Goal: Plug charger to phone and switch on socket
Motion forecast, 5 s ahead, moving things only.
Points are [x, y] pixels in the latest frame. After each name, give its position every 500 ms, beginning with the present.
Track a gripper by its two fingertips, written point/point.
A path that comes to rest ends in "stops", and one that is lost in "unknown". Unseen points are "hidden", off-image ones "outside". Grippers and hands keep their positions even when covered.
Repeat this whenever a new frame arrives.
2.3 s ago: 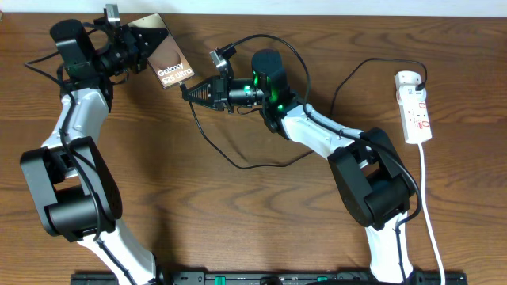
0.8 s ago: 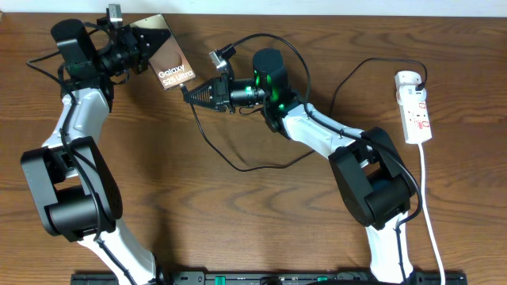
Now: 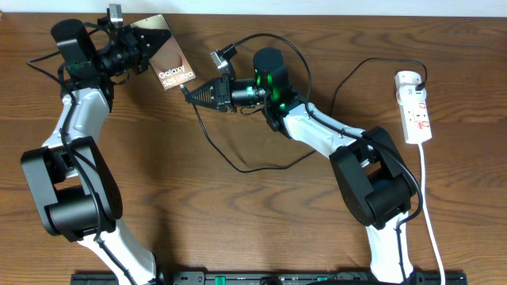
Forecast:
Galaxy S25 Ultra phone: [165, 52] [168, 53] [172, 53] [174, 53] [163, 52] [161, 50] [160, 48] [153, 46] [147, 46] [150, 45] [155, 43]
robot's left gripper: [169, 34]/[169, 33] [169, 34]/[169, 33] [178, 35]/[178, 34] [177, 35]/[177, 34] [166, 33]/[166, 33] [163, 31]/[163, 30] [160, 29]/[160, 28] [158, 28]/[158, 27] [146, 28]/[146, 27] [149, 27]/[149, 26] [159, 22]/[159, 21]

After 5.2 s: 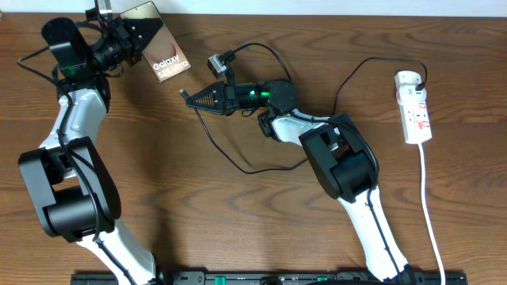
Galaxy S25 Ultra phone: [157, 42] [159, 43] [162, 44] [164, 44] [163, 44] [163, 44] [164, 44] [167, 44] stops
robot's left gripper: [160, 22]/[160, 22] [162, 25]/[162, 24] [169, 25]/[169, 24] [168, 25]/[168, 24] [167, 25]/[167, 25] [167, 25]/[167, 24] [171, 25]/[171, 24] stops
robot's right gripper: [189, 102]/[189, 102] [188, 99]/[188, 99] [188, 98]/[188, 98] [194, 93]/[194, 93] stops

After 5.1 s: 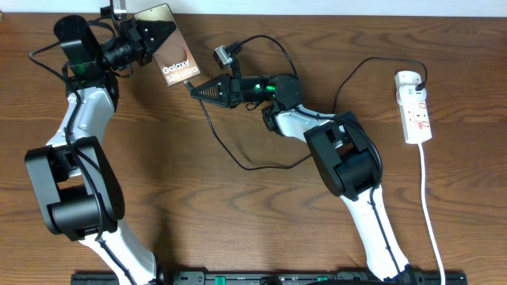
Galaxy S25 Ultra phone: [169, 45] [168, 45] [167, 44] [169, 43] [170, 43] [171, 44] [174, 48] [172, 50] [170, 54] [173, 65] [176, 77]
robot's left gripper: [173, 25]/[173, 25] [173, 26]/[173, 25] [173, 26]/[173, 25] [172, 24]/[172, 23] [174, 23]/[174, 23] [175, 24]/[175, 23] [182, 28]/[182, 28] [176, 31]/[176, 30] [175, 33]/[175, 33] [176, 34]/[176, 33] [179, 46]/[179, 46]
robot's right gripper: [194, 93]/[194, 93] [194, 92]/[194, 92] [194, 91]/[194, 91] [193, 89]/[193, 89] [193, 88]/[193, 88] [194, 88]/[194, 88] [201, 72]/[198, 77] [202, 69]/[202, 83] [230, 68]/[234, 82] [242, 78]/[251, 96] [275, 78]/[307, 88]

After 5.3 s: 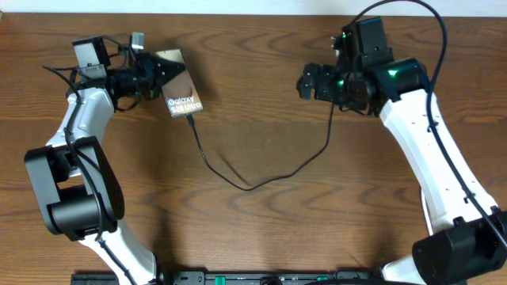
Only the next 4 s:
Galaxy S25 Ultra phone: [178, 83] [183, 108] [184, 124] [186, 134] [187, 143] [188, 145] [189, 146] [199, 145] [201, 146]
black charger cable: [311, 160] [316, 171] [318, 174] [320, 177] [322, 179] [325, 180] [326, 181] [335, 183] [339, 184]
robot's left gripper: [183, 68]/[183, 67] [187, 97]/[188, 96] [186, 113]/[187, 112] [188, 129]/[189, 128] [189, 132]/[189, 132] [187, 134]/[190, 132] [188, 136]/[191, 134] [187, 140]/[194, 134] [187, 144]/[195, 137]
robot's right gripper: [300, 86]/[338, 94] [304, 94]/[343, 101] [301, 96]/[341, 102] stops

